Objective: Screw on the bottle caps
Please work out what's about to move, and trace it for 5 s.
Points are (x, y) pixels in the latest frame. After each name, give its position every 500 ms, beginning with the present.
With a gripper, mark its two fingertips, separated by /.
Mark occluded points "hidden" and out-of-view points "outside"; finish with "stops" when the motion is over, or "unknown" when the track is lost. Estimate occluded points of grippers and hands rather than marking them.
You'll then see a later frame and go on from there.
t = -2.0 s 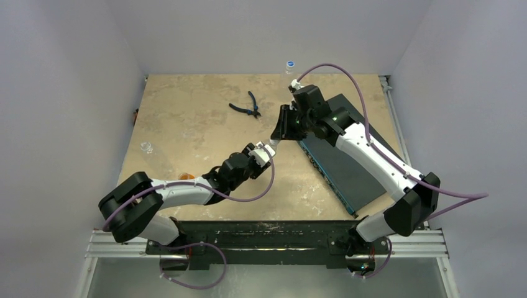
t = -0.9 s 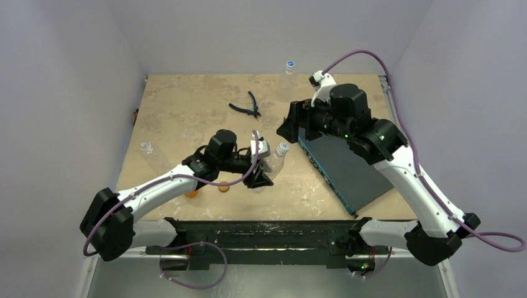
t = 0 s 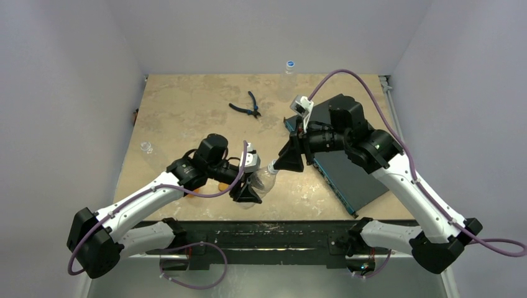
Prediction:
clear bottle with white cap: (259, 184) (259, 184) (260, 182) (262, 177) (261, 158) (260, 151) (263, 151) (265, 162) (263, 171) stops
robot's left gripper: (264, 188)/(262, 200) (263, 189)/(262, 200) (264, 189)/(262, 200) (263, 183)/(263, 194) (251, 155)/(258, 165) (249, 152)/(257, 161) (260, 153)/(267, 162) (268, 167)/(270, 178) (269, 178)/(268, 189) stops
robot's right gripper: (274, 165)/(279, 154) (273, 166)/(277, 156) (272, 167)/(275, 159) (271, 162)/(275, 157) (264, 139)/(271, 137) (264, 133)/(271, 133) (261, 123)/(284, 123) (280, 131)/(294, 121) (275, 149)/(279, 135) (271, 156)/(274, 145) (270, 155)/(273, 145)

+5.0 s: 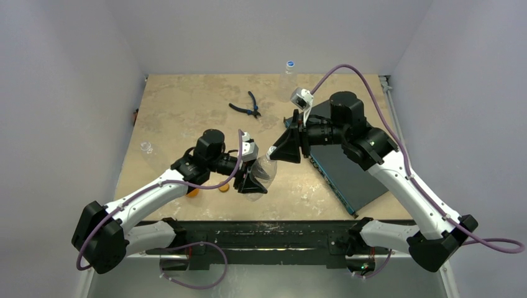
clear bottle with white cap: (261, 174) (263, 168) (262, 143) (265, 142) (264, 156) (262, 162) (262, 163) (262, 162) (261, 147) (261, 142) (262, 150)
robot's left gripper: (269, 179)/(268, 190) (269, 172)/(269, 183) (256, 147)/(263, 157) (262, 143)/(268, 153) (269, 161)/(269, 172) (270, 168)/(268, 179) (270, 168)/(268, 179) (270, 168)/(269, 179) (263, 149)/(268, 158) (259, 139)/(267, 147) (268, 156)/(270, 166)
robot's right gripper: (270, 155)/(273, 146) (272, 147)/(275, 142) (267, 125)/(273, 123) (271, 115)/(295, 115) (282, 130)/(295, 117) (275, 144)/(279, 131) (270, 143)/(273, 133) (270, 138)/(272, 134) (270, 122)/(275, 120) (269, 123)/(280, 122) (274, 122)/(287, 112)

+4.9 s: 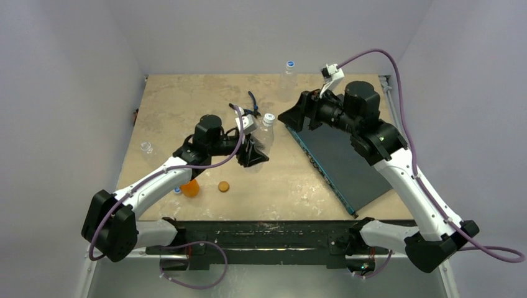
clear bottle with white cap: (261, 143) (262, 155) (261, 159) (263, 153) (264, 141) (261, 134) (262, 133) (263, 134) (265, 124) (269, 112) (267, 98)
robot's left gripper: (265, 148)/(269, 157) (270, 166)/(268, 176) (271, 166)/(269, 176) (271, 164)/(269, 174) (267, 143)/(271, 152) (260, 134)/(266, 143) (261, 137)/(267, 146) (261, 138)/(267, 147) (260, 136)/(267, 146) (239, 122)/(259, 137) (221, 117)/(245, 129)
robot's right gripper: (279, 116)/(295, 109) (269, 134)/(274, 121) (266, 136)/(269, 126) (266, 131)/(268, 126) (264, 112)/(270, 110) (261, 118)/(280, 114) (258, 121)/(274, 118) (262, 117)/(274, 116) (265, 116)/(273, 115) (273, 96)/(281, 95) (270, 82)/(278, 81)

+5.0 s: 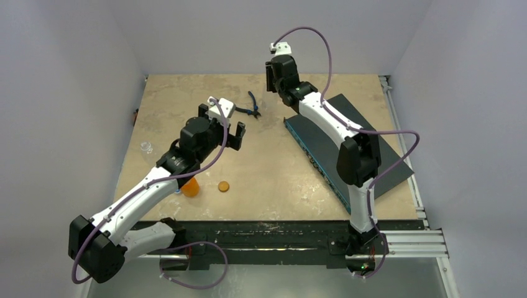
robot's left gripper: (220, 117)/(244, 130) (217, 120)/(242, 132) (217, 122)/(241, 133) (217, 122)/(241, 134) (217, 122)/(241, 133) (217, 122)/(241, 134) (217, 122)/(241, 133) (217, 122)/(241, 133) (200, 119)/(227, 123) (141, 128)/(169, 118) (125, 144)/(149, 128)
robot's right gripper: (270, 80)/(278, 79) (267, 76)/(275, 75) (267, 80)/(275, 79) (267, 80)/(275, 79) (264, 80)/(273, 78) (262, 80)/(273, 78) (261, 80)/(273, 78) (259, 80)/(272, 77) (259, 83)/(280, 80) (269, 93)/(292, 92) (264, 105)/(285, 102)

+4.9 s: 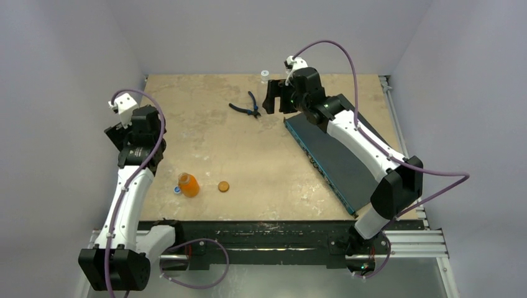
clear uncapped bottle: (157, 162) (157, 162) hidden (223, 111) (229, 111) (228, 97) (224, 88) (219, 85) (197, 77) (165, 70) (164, 73)
robot's left gripper: (123, 142)/(148, 127) (141, 146)/(155, 137) (159, 101)/(169, 99) (225, 94)/(231, 95) (232, 97)/(237, 98) (230, 91)/(242, 92) (222, 96)/(237, 100) (224, 93)/(233, 96) (193, 75)/(202, 74) (162, 73)/(173, 70) (162, 74)/(173, 71)
robot's right gripper: (264, 104)/(286, 101) (262, 105)/(283, 102) (259, 111)/(279, 106) (235, 133)/(250, 117) (235, 143)/(248, 128) (234, 141)/(243, 132) (217, 121)/(225, 115) (216, 119)/(223, 114) (213, 133)/(227, 124) (183, 179)/(197, 163) (182, 176)/(189, 166)

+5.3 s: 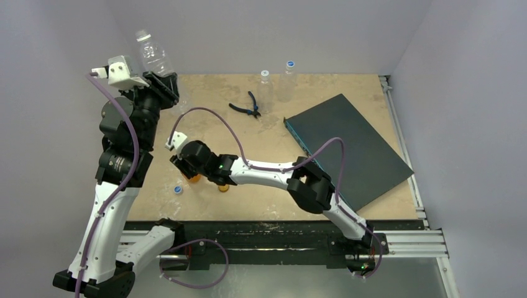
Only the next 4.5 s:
clear uncapped bottle: (165, 73) (165, 74) (166, 75) (163, 73) (164, 66) (167, 63) (167, 63) (176, 69) (204, 92) (231, 119)
small orange bottle: (190, 171) (199, 151) (201, 147) stops
robot's left gripper: (162, 76)/(173, 73) (163, 77)/(174, 75) (164, 78)/(175, 75) (161, 75)/(172, 73) (161, 68)/(173, 65) (164, 66)/(175, 63) (164, 66)/(175, 63) (169, 72)/(180, 71) (208, 92)/(218, 94) (233, 130)/(239, 136)
robot's right gripper: (182, 165)/(189, 157) (193, 138)/(200, 132) (187, 147)/(203, 131) (196, 142)/(215, 126) (183, 190)/(194, 173) (169, 193)/(179, 177) (173, 193)/(179, 183) (183, 190)/(187, 183) (232, 140)/(239, 137) (280, 108)/(286, 107)

